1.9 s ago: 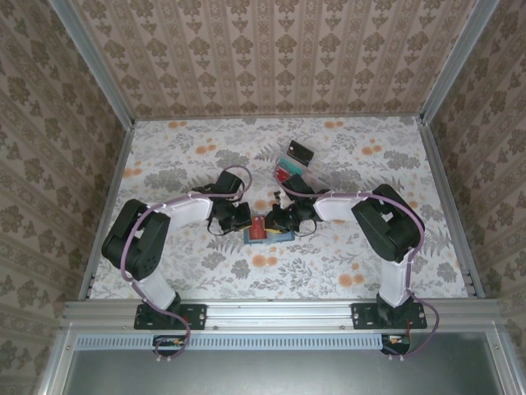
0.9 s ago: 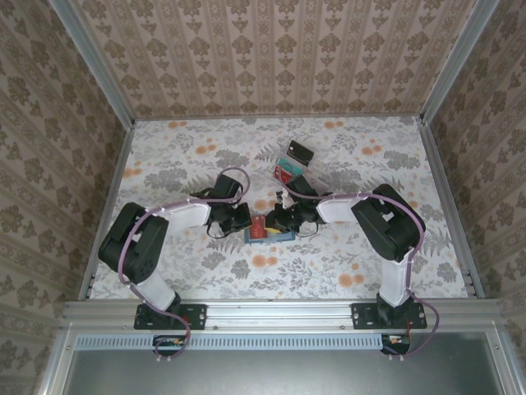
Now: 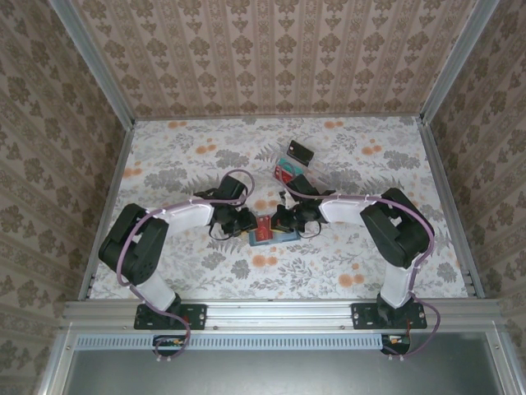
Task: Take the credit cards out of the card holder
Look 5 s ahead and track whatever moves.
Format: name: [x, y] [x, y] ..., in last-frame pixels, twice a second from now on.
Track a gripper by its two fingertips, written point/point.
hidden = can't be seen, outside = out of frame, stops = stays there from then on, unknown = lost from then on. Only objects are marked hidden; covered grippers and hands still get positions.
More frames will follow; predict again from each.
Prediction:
red credit card: [263, 229] [264, 229] [266, 229] [270, 227] [271, 227] [271, 227] [272, 227] [277, 226] [280, 222] [278, 207] [276, 194]
robot's left gripper: [248, 231]/[254, 229] [253, 231]/[255, 230] [254, 232]/[254, 232] [253, 233]/[253, 233] [254, 229]/[254, 229] [259, 228]/[260, 228] [259, 229]/[259, 229] [259, 229]/[259, 229] [260, 229]/[260, 229] [254, 214]/[267, 210] [253, 200]/[268, 191]
robot's right gripper: [271, 229]/[272, 229] [273, 229]/[273, 229] [275, 228]/[276, 228] [280, 226]/[280, 226] [280, 226]/[281, 226] [277, 228]/[282, 230] [274, 228]/[278, 229] [277, 228]/[277, 228] [289, 223]/[290, 223] [291, 205]/[291, 205] [283, 195]/[283, 195]

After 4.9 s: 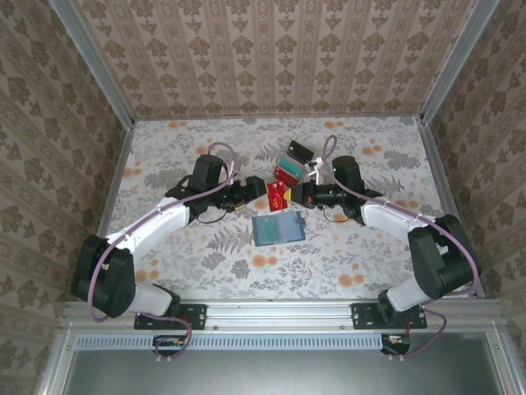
red credit card: [277, 196] [271, 186] [268, 183] [268, 183] [274, 176] [278, 175] [283, 177] stops
robot's left gripper: [249, 201]/[266, 191] [267, 189]/[270, 186] [268, 185]/[268, 185] [264, 187]/[266, 184] [214, 211]/[230, 195] [205, 219]/[226, 203] [203, 224]/[224, 209] [203, 225]/[224, 210] [203, 225]/[224, 210] [203, 225]/[224, 210] [207, 226]/[229, 211]
robot's right gripper: [285, 197]/[286, 197] [278, 188]/[278, 188] [276, 181]/[277, 186] [271, 183]/[271, 183] [282, 176]/[283, 176] [277, 180]/[278, 179] [287, 177]/[287, 177] [287, 177]/[287, 176] [287, 176]/[288, 174] [285, 171]/[291, 165] [278, 202]/[292, 196]

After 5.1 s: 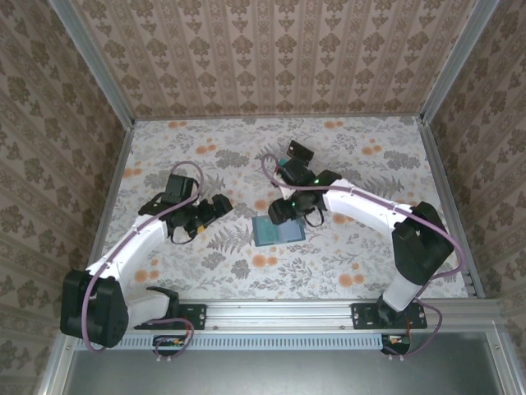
robot's left gripper: [207, 225]/[228, 210] [212, 226]/[234, 211] [224, 228]/[245, 215] [251, 227]/[258, 223] [256, 230]/[263, 226] [258, 231]/[265, 227] [257, 231]/[263, 227] stops
robot's right gripper: [275, 217]/[290, 212] [272, 234]/[289, 232] [278, 232]/[290, 230] stops

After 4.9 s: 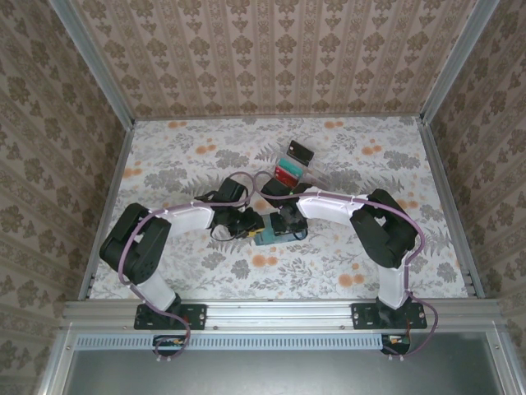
robot's left gripper: [258, 232]/[263, 229] [257, 234]/[262, 232] [259, 232]/[263, 230] [261, 230]/[261, 230] [256, 230]/[256, 230] [257, 226]/[264, 224] [250, 233]/[259, 228] [245, 237]/[252, 231] [251, 238]/[257, 233] [253, 237]/[259, 233] [255, 236]/[259, 233]
robot's right gripper: [281, 232]/[290, 230] [281, 232]/[290, 230] [281, 232]/[290, 230] [281, 232]/[290, 230] [273, 220]/[288, 219] [279, 217]/[294, 218] [274, 224]/[287, 224] [271, 235]/[282, 233] stops

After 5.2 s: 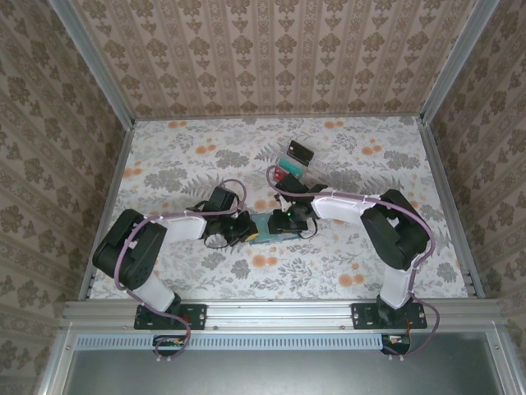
robot's left gripper: [257, 235]/[257, 234] [258, 228]/[260, 226] [275, 220]/[283, 215] [267, 222]/[276, 216] [268, 222]/[272, 218] [265, 226]/[270, 222] [260, 227]/[263, 224] [257, 228]/[259, 226] [256, 231]/[256, 230] [257, 230]/[258, 230] [253, 230]/[254, 230]
robot's right gripper: [272, 232]/[282, 232] [272, 212]/[282, 213] [289, 203]/[300, 206] [285, 218]/[294, 219] [285, 226]/[290, 227] [288, 228]/[293, 229] [282, 221]/[288, 221] [273, 229]/[278, 230] stops

